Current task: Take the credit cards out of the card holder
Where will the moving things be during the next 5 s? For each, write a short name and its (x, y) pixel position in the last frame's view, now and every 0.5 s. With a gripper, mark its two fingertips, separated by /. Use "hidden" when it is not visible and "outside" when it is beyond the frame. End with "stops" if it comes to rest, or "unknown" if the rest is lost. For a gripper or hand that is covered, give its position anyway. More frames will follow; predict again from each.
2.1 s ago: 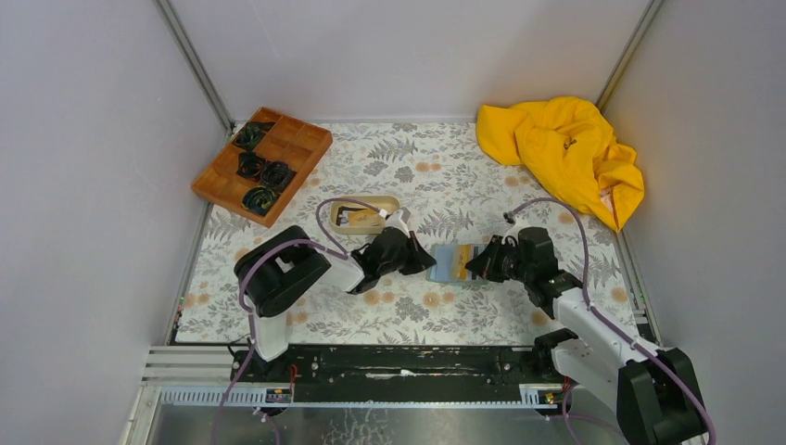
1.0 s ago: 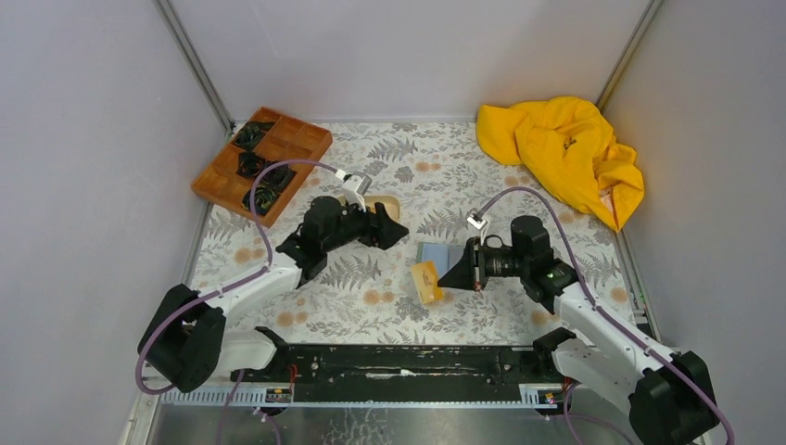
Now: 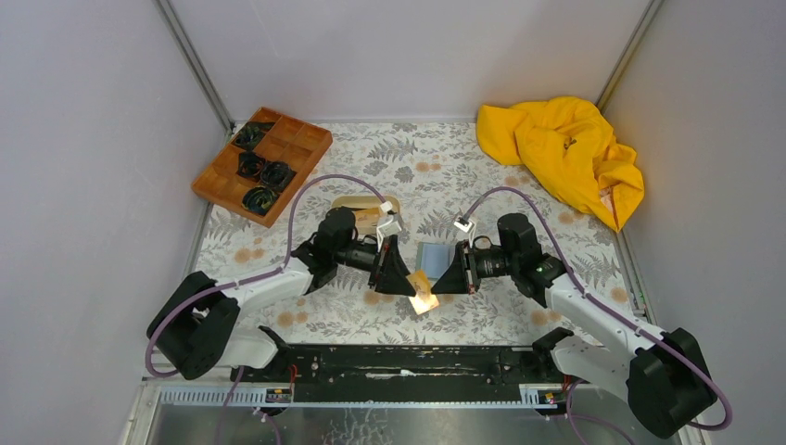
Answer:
orange credit card: (421, 293) (422, 272) (427, 243) (426, 236) (425, 234) (411, 225) (381, 208) (363, 214) stops
robot's left gripper: (418, 286)/(417, 292) (418, 270)/(418, 270) (420, 240)/(420, 240) (420, 232)/(420, 232) (420, 232)/(420, 234) (373, 232)/(383, 233) (351, 236)/(367, 235) (341, 237)/(361, 236) stops
robot's right gripper: (431, 290)/(431, 290) (431, 280)/(438, 270) (433, 262)/(443, 252) (433, 250)/(436, 247) (436, 247)/(436, 247) (427, 228)/(427, 228) (389, 216)/(389, 216) (371, 218)/(371, 218) (367, 214)/(368, 214) (377, 216)/(386, 215) (370, 212)/(381, 210)

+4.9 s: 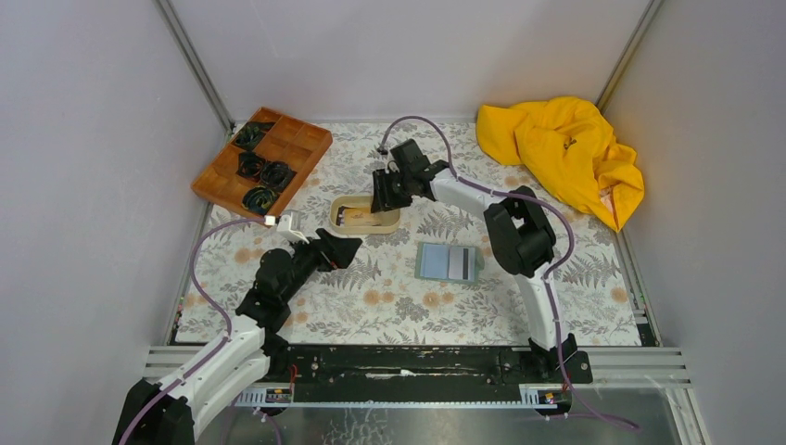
white card with black stripe: (459, 263) (459, 263) (459, 263) (459, 263) (459, 263) (459, 263) (457, 261) (456, 261) (455, 260) (451, 259) (442, 259)
robot's left gripper: (339, 239)/(361, 239) (342, 241)/(365, 242) (408, 256)/(408, 256) (443, 259)/(454, 262) (444, 264)/(455, 266) (448, 262)/(460, 264) (448, 261)/(457, 262) (448, 259)/(452, 259) (448, 259)/(451, 258) (453, 262)/(453, 262) (440, 263)/(440, 263)
robot's right gripper: (373, 211)/(384, 209) (371, 217)/(383, 214) (432, 249)/(432, 249) (474, 267)/(474, 267) (479, 272)/(479, 272) (473, 266)/(473, 266) (467, 266)/(467, 266) (466, 266)/(466, 266) stops

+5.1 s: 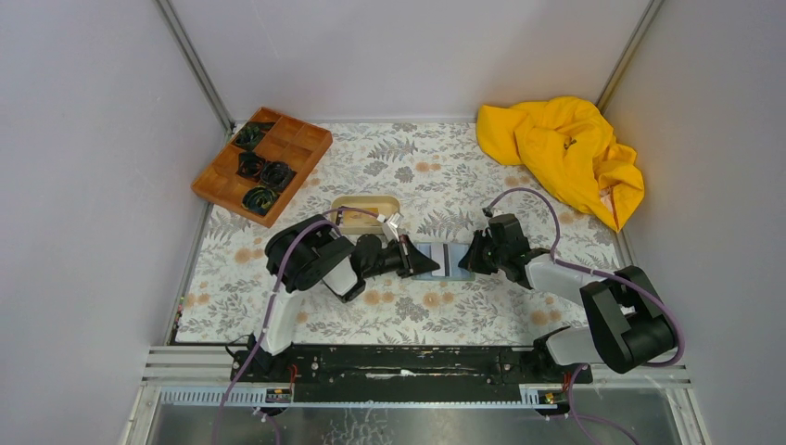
white card with black stripe: (441, 259) (431, 256) (429, 275) (430, 288) (429, 286) (424, 268) (395, 213) (365, 200) (360, 207) (352, 215) (354, 216)
robot's left gripper: (439, 263)/(439, 263) (426, 258)/(426, 258) (424, 280)/(424, 280) (425, 293)/(425, 293) (425, 292)/(425, 292) (407, 264)/(417, 276) (355, 247)/(379, 248) (343, 245)/(367, 244) (337, 249)/(361, 247) (334, 252)/(360, 249) (336, 256)/(361, 253)
robot's right gripper: (460, 264)/(460, 264) (461, 272)/(461, 272) (444, 258)/(451, 253) (437, 271)/(441, 265) (434, 276)/(434, 275) (433, 254)/(433, 254) (400, 196)/(400, 196) (373, 193)/(373, 193) (368, 199)/(368, 199) (358, 203)/(366, 204) (364, 199)/(379, 200)

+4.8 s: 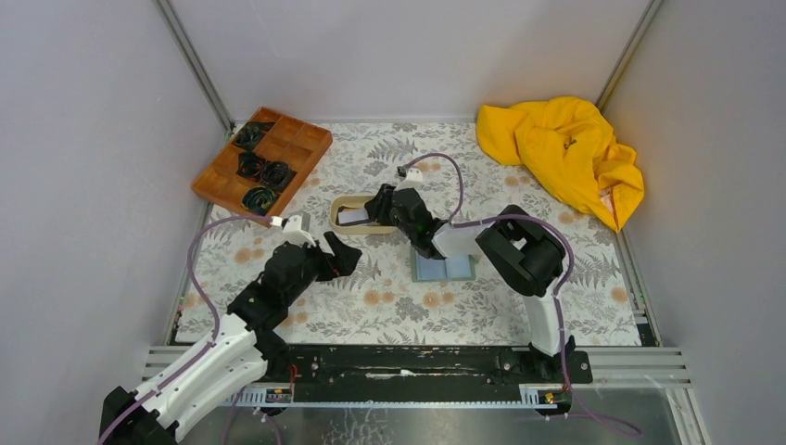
robot's left gripper: (335, 255)/(360, 252) (334, 253)/(360, 250) (332, 252)/(358, 249) (331, 252)/(356, 248) (331, 255)/(356, 251) (333, 255)/(359, 251) (335, 254)/(360, 249) (356, 258)/(379, 253) stops
robot's right gripper: (367, 204)/(377, 205) (361, 195)/(381, 195) (360, 213)/(384, 211) (348, 214)/(373, 212) (343, 218)/(367, 215) (364, 195)/(391, 190) (452, 229)/(463, 229) (421, 270)/(447, 260) (427, 262)/(431, 261) (419, 254)/(443, 249) (421, 262)/(447, 255)

